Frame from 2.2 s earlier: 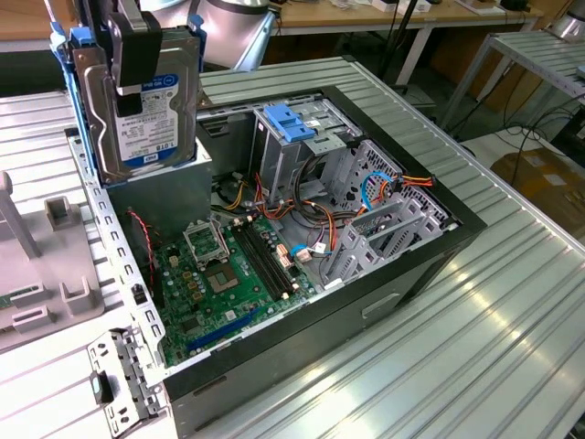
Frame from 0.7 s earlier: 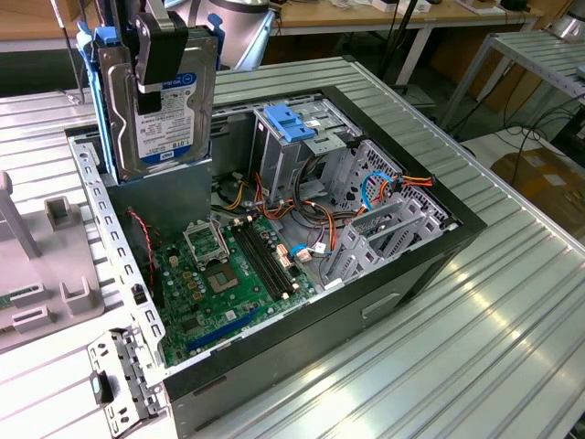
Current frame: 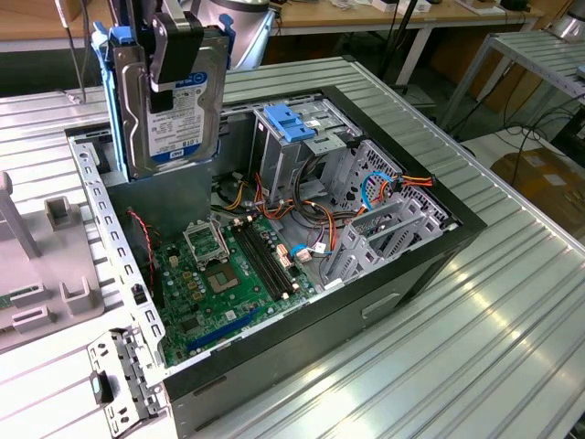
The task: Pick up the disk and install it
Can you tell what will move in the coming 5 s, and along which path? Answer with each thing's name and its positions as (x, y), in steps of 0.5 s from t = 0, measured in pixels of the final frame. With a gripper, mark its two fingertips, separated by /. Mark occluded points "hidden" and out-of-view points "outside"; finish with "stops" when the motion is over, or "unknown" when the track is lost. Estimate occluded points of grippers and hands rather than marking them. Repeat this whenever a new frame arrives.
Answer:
hard disk in blue caddy: (169, 102) (176, 102) (183, 101) (191, 100) (198, 100) (222, 97) (239, 98) (244, 102) (248, 106) stops
gripper: (148, 94)/(160, 111) (155, 93)/(167, 110) (162, 93)/(174, 109) (169, 92)/(182, 108) (176, 91)/(189, 107) (211, 87)/(224, 102) (219, 88)/(233, 103) (225, 93)/(239, 109) (230, 97)/(244, 113) stops

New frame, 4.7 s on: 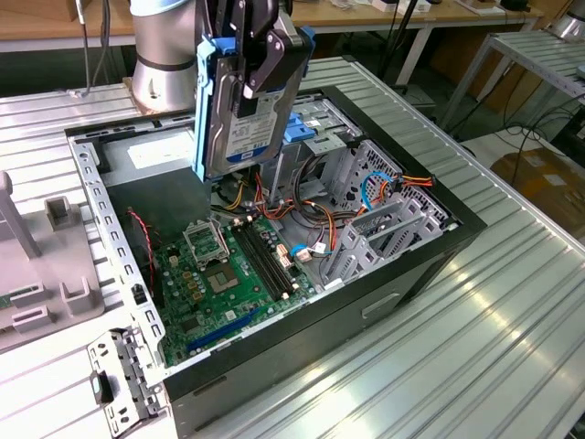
hard disk in blue caddy: (250, 108) (251, 109) (251, 110) (252, 111) (253, 111) (254, 112) (254, 113) (255, 113) (257, 113) stops
gripper: (232, 98)/(245, 115) (232, 99)/(246, 116) (233, 100)/(247, 116) (234, 101)/(248, 118) (234, 102)/(249, 118) (235, 103)/(249, 119) (236, 104)/(250, 120) (238, 104)/(252, 121) (239, 104)/(254, 120) stops

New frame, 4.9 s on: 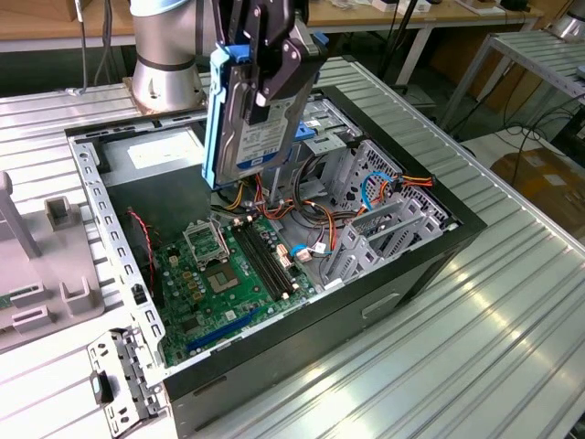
hard disk in blue caddy: (261, 114) (262, 115) (263, 116) (266, 118) (270, 122) (274, 127) (279, 132) (282, 136) (285, 139) (288, 142) (290, 144)
gripper: (242, 105)/(257, 121) (244, 106)/(258, 122) (245, 106)/(260, 123) (248, 108)/(262, 125) (251, 111)/(266, 128) (256, 117)/(271, 135) (260, 122)/(275, 139) (263, 125)/(278, 143) (265, 128)/(281, 146) (267, 130)/(283, 149) (269, 132)/(285, 151)

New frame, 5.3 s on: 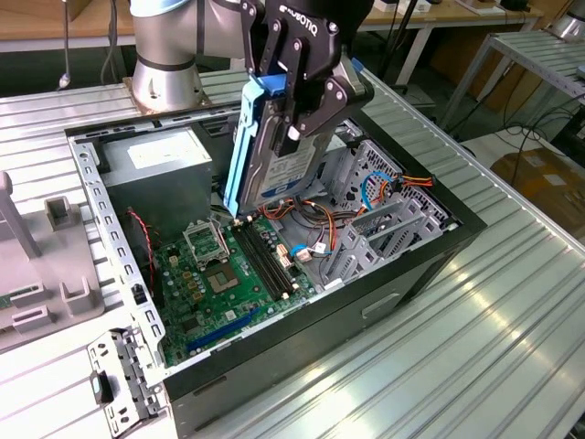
hard disk in blue caddy: (291, 145) (292, 146) (293, 148) (295, 150) (296, 152) (299, 155) (301, 158) (304, 161) (307, 165) (312, 169) (317, 173)
gripper: (270, 133)/(286, 152) (271, 134)/(287, 153) (272, 136)/(288, 155) (274, 139)/(290, 158) (275, 140)/(292, 160) (276, 142)/(293, 161) (277, 143)/(293, 162) (280, 146)/(296, 166) (285, 152)/(302, 172) (289, 156)/(307, 176) (295, 161)/(312, 181)

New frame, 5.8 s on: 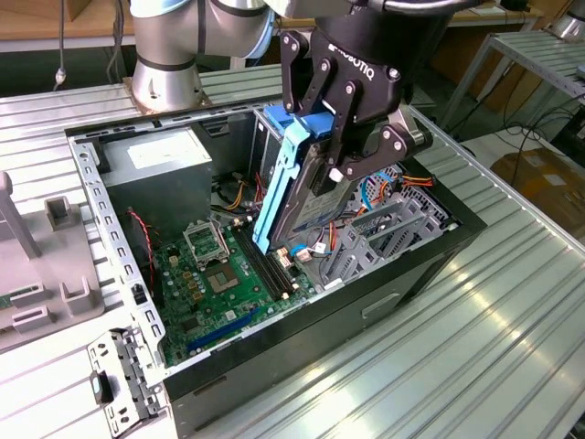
hard disk in blue caddy: (325, 179) (334, 181) (342, 183) (349, 185) (356, 186) (363, 186) (369, 188) (375, 189) (381, 191) (387, 192) (391, 190)
gripper: (305, 168)/(323, 189) (313, 170)/(331, 192) (320, 171)/(338, 193) (326, 173)/(345, 194) (333, 174)/(352, 195) (339, 174)/(358, 195) (345, 174)/(365, 195) (353, 175)/(373, 195) (361, 178)/(381, 199) (368, 181)/(388, 202) (374, 180)/(394, 201)

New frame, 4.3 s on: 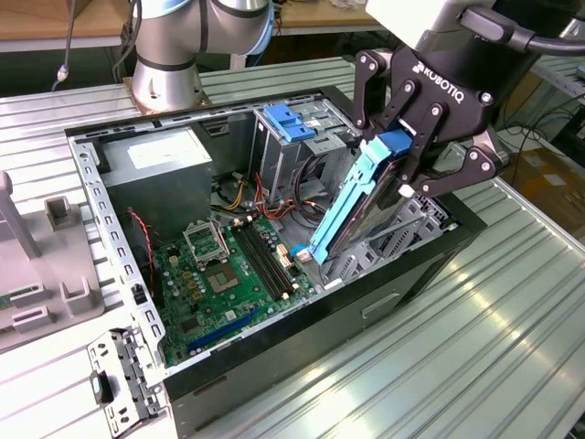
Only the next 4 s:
hard disk in blue caddy: (385, 192) (389, 191) (394, 190) (399, 188) (403, 186) (408, 183) (413, 181) (418, 179) (421, 177)
gripper: (366, 180)/(386, 201) (371, 181)/(391, 202) (378, 179)/(398, 200) (384, 177)/(404, 197) (392, 174)/(411, 194) (398, 172)/(418, 192) (404, 170)/(423, 189) (412, 167)/(431, 186) (419, 164)/(438, 183)

